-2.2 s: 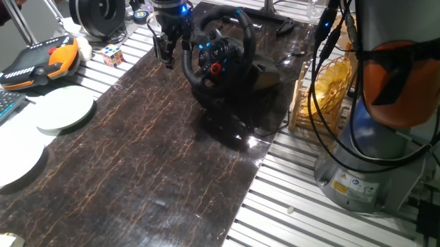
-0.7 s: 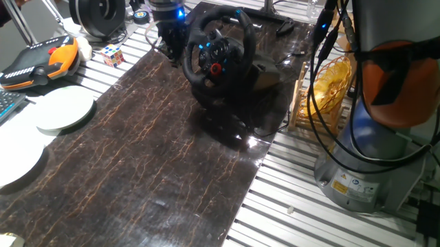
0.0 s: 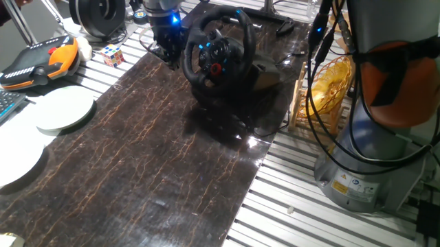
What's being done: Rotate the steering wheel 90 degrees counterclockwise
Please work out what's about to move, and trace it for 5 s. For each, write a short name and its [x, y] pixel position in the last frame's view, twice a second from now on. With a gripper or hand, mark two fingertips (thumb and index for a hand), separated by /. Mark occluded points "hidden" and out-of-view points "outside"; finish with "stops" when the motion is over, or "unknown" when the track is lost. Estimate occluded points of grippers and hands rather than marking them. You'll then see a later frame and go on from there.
gripper: [174, 67]/[174, 67] [174, 68]/[174, 68] [174, 67]/[174, 67] [175, 66]/[175, 66] [176, 65]/[176, 65] [179, 62]/[179, 62] [182, 59]/[182, 59] stops

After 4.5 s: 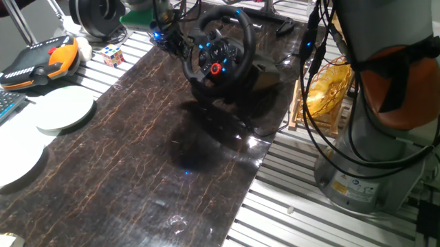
gripper: [183, 58]/[183, 58] [183, 58]/[183, 58] [183, 58]/[183, 58] [183, 58]/[183, 58] [184, 55]/[184, 55] [183, 50]/[183, 50] [183, 47]/[183, 47] [179, 44]/[188, 47] stops

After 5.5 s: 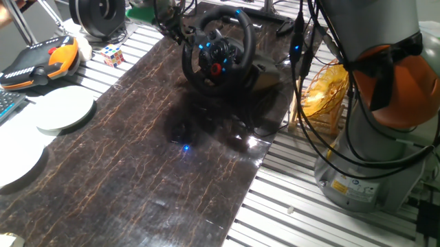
gripper: [180, 42]/[190, 45] [179, 40]/[191, 44] [178, 40]/[190, 45] [180, 41]/[192, 46] [181, 43]/[192, 48] [183, 45]/[190, 48] [183, 47]/[190, 49] [182, 52]/[189, 54] [181, 57]/[188, 59] [180, 61]/[187, 62] [180, 62]/[184, 63]

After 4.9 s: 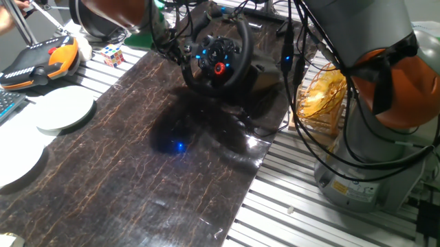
gripper: [180, 62]/[185, 63] [179, 60]/[186, 61] [174, 58]/[192, 60] [175, 61]/[193, 63] [178, 63]/[191, 64] [181, 65]/[189, 65] [181, 69]/[189, 69] [181, 72]/[189, 71] [182, 76]/[190, 74] [183, 80]/[192, 78] [184, 81]/[193, 79]

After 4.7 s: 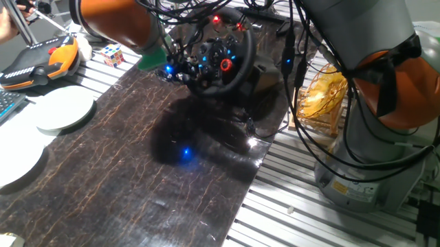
human hand: [27, 15]/[33, 10] [27, 15]/[33, 10] outside outside outside outside outside outside outside [25, 3]/[30, 1] [25, 4]/[30, 1]
gripper: [184, 81]/[193, 79] [183, 81]/[194, 79] [174, 76]/[196, 73] [169, 58]/[194, 56] [173, 39]/[196, 41] [177, 35]/[197, 41] [182, 36]/[196, 41] [185, 38]/[194, 42] [186, 42]/[194, 46] [184, 49]/[193, 51] [183, 55]/[192, 57]

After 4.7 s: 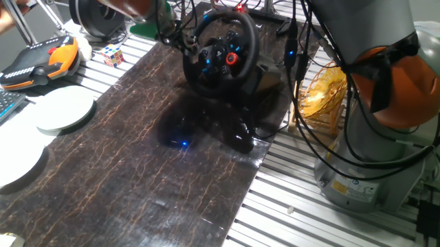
human hand: [25, 3]/[30, 1] [25, 5]/[31, 1] [25, 6]/[31, 2] [25, 7]/[31, 2] [25, 8]/[31, 3] [26, 9]/[31, 4] [26, 9]/[32, 4] [26, 9]/[32, 4] [26, 11]/[32, 6] stops
gripper: [184, 52]/[193, 54] [183, 57]/[191, 59] [181, 60]/[190, 61] [182, 61]/[191, 61] [182, 63]/[191, 62] [182, 66]/[191, 65] [182, 68]/[191, 67] [181, 70]/[191, 68] [182, 73]/[191, 71] [183, 76]/[192, 74] [184, 77]/[191, 76]

